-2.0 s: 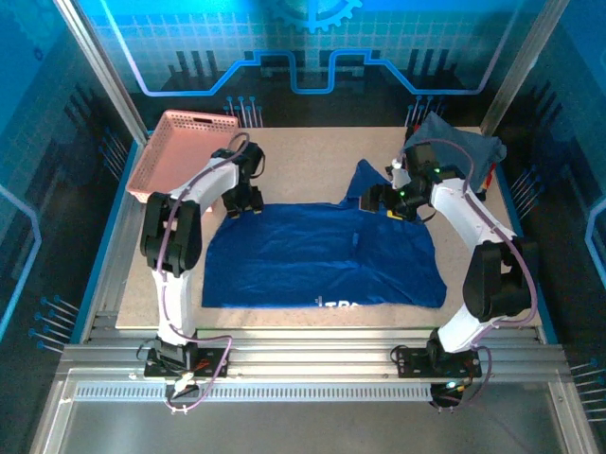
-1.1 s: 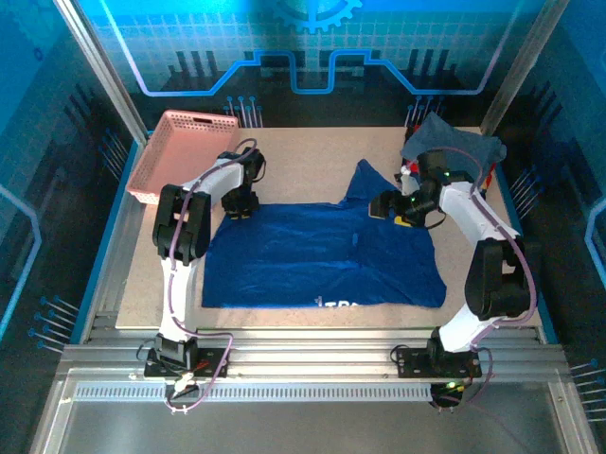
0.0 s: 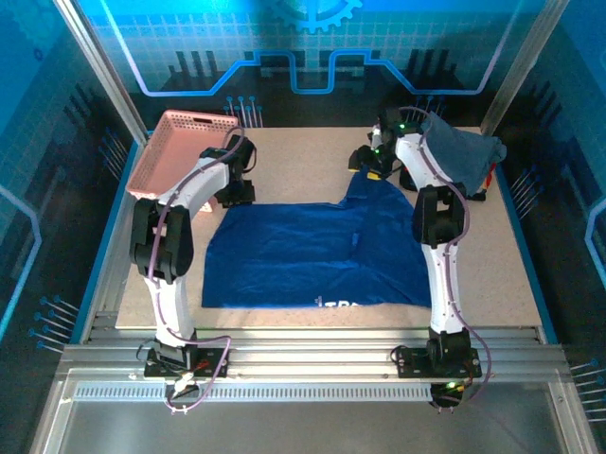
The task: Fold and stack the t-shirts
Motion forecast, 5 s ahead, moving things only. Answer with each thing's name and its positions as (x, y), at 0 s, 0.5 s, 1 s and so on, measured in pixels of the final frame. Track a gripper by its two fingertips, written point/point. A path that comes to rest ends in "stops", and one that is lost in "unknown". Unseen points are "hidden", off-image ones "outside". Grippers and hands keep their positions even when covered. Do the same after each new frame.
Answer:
blue t-shirt: (329, 251) (329, 251) (329, 251) (329, 251) (329, 251) (329, 251) (329, 251) (328, 250) (323, 247) stops
robot's left gripper: (233, 205)/(243, 204) (234, 209)/(244, 208) (229, 213)/(240, 212) (227, 210)/(239, 208) (223, 209)/(242, 207) (233, 216)/(249, 217) (233, 212)/(246, 214) (232, 211)/(238, 211) (230, 207)/(231, 207) (225, 196)/(225, 196) (226, 206)/(232, 207)
robot's right gripper: (351, 170)/(367, 176) (352, 167)/(367, 172) (352, 161)/(370, 165) (357, 164)/(370, 167) (366, 169)/(367, 169) (366, 173)/(367, 173) (366, 177)/(367, 177) (370, 178)/(370, 179) (375, 180)/(376, 180) (379, 172)/(380, 172) (379, 173)/(380, 173)

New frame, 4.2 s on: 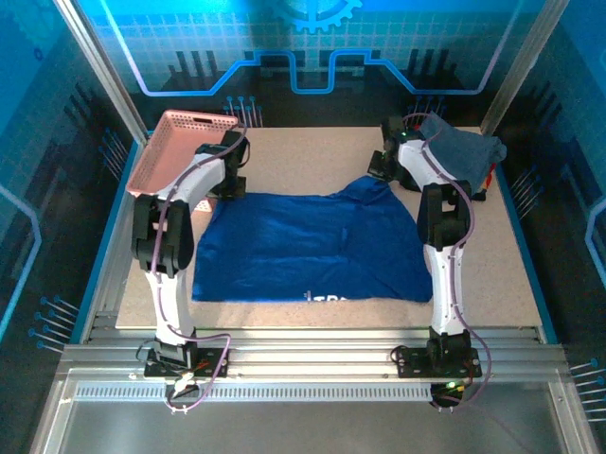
robot's left gripper: (226, 197)/(226, 197) (226, 199)/(228, 199) (226, 205)/(233, 206) (226, 208)/(232, 209) (229, 208)/(230, 209) (225, 194)/(225, 194) (221, 194)/(221, 194) (218, 188)/(218, 188) (201, 188)/(201, 188) (195, 206)/(196, 206) (195, 229)/(195, 229)
robot's right gripper: (378, 176)/(379, 177) (379, 173)/(380, 173) (379, 173)/(380, 173) (379, 173)/(379, 174) (378, 175)/(379, 175) (378, 175)/(378, 175) (376, 174)/(377, 174) (381, 155)/(381, 155) (392, 160)/(393, 160) (400, 191)/(401, 191) (407, 226)/(407, 227)

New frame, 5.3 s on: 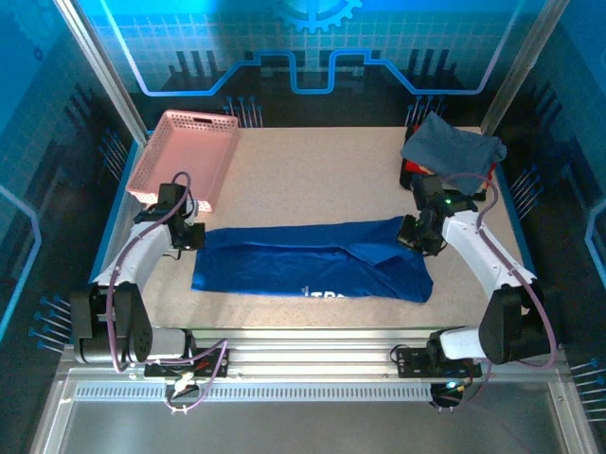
robot's left gripper: (192, 241)/(193, 241) (183, 247)/(202, 246) (236, 210)/(262, 212) (254, 235)/(278, 237) (243, 240)/(269, 241) (239, 243)/(265, 245) (248, 248)/(273, 250) (267, 261)/(290, 262) (257, 275)/(281, 275) (236, 283)/(260, 277) (225, 286)/(248, 277)
robot's right gripper: (408, 245)/(409, 245) (401, 264)/(415, 271) (377, 262)/(399, 264) (369, 283)/(384, 276) (370, 267)/(371, 266) (349, 280)/(350, 280) (371, 260)/(388, 261) (388, 279)/(402, 285) (391, 269)/(403, 275) (391, 273)/(393, 274) (407, 272)/(408, 272)

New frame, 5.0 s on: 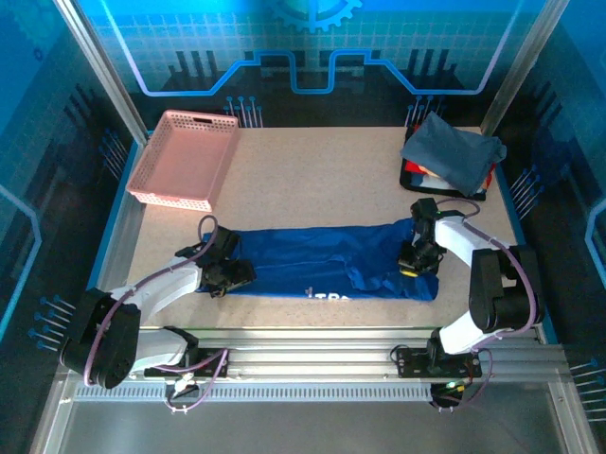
blue t-shirt: (323, 262) (323, 262) (323, 262) (321, 257) (289, 234) (312, 214) stops
robot's left gripper: (225, 286)/(248, 277) (232, 256)/(255, 246) (224, 230)/(244, 225) (231, 256)/(236, 255) (234, 280)/(240, 278) (302, 275)/(309, 272) (291, 258)/(306, 249) (265, 300)/(276, 294) (274, 295)/(283, 290) (277, 297)/(277, 297) (278, 298)/(278, 298)
robot's right gripper: (407, 272)/(408, 272) (404, 255)/(426, 263) (405, 243)/(416, 247) (385, 257)/(389, 258) (344, 182)/(348, 184) (318, 132)/(324, 145) (333, 139)/(352, 151) (343, 295)/(363, 303) (341, 293)/(360, 303) (334, 290)/(352, 298) (329, 295)/(344, 300)

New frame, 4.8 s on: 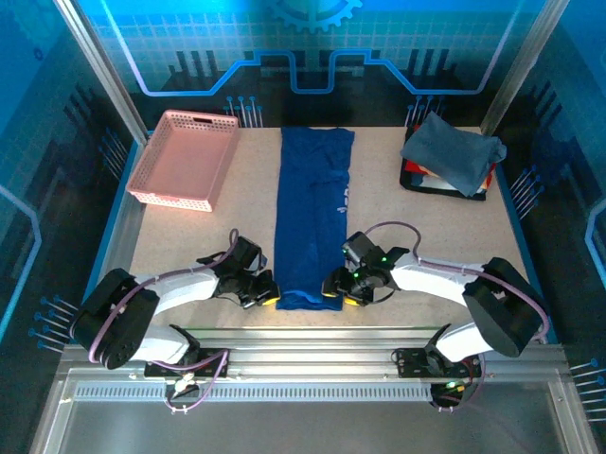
blue t-shirt: (312, 215) (312, 217) (310, 222) (310, 199) (311, 192) (311, 189) (311, 189) (311, 189) (311, 189) (310, 197) (309, 221)
robot's left gripper: (278, 298)/(278, 298) (277, 300)/(277, 300) (271, 304)/(271, 303) (276, 233)/(276, 233) (275, 198)/(275, 198) (279, 192)/(281, 190) (246, 129)/(257, 112) (258, 245)/(272, 231) (269, 240)/(280, 227) (279, 232)/(280, 232) (270, 278)/(270, 278)
robot's right gripper: (327, 292)/(345, 299) (341, 299)/(342, 299) (342, 300)/(343, 300) (343, 228)/(344, 229) (340, 193)/(341, 193) (336, 188)/(341, 191) (343, 108)/(356, 125) (339, 242)/(356, 255) (331, 228)/(345, 241) (336, 233)/(337, 234) (340, 285)/(341, 286)

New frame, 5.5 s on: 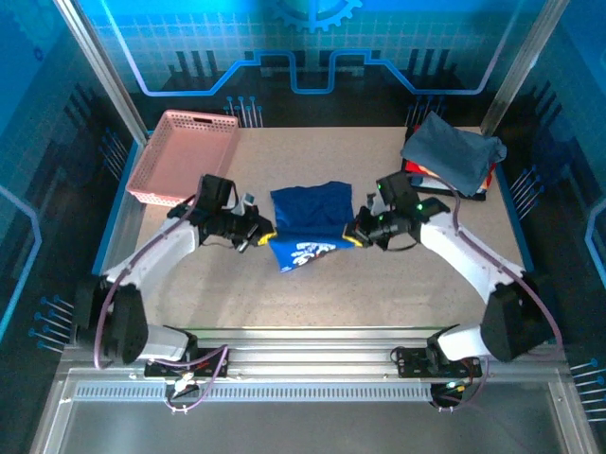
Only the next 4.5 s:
blue t-shirt: (311, 223) (317, 218) (317, 224) (323, 227) (329, 230) (335, 234) (332, 219) stops
robot's left gripper: (276, 235)/(276, 235) (280, 210)/(281, 209) (289, 258)/(290, 258) (285, 307)/(295, 298) (294, 261)/(309, 249) (305, 231)/(312, 225) (271, 211)/(286, 196) (274, 272)/(289, 258) (284, 276)/(296, 264) (302, 262)/(305, 259)
robot's right gripper: (345, 238)/(346, 238) (344, 212)/(344, 213) (358, 250)/(358, 251) (369, 291)/(377, 298) (365, 250)/(381, 260) (350, 242)/(357, 246) (345, 213)/(359, 222) (351, 271)/(367, 283) (347, 265)/(362, 278) (344, 271)/(360, 283)

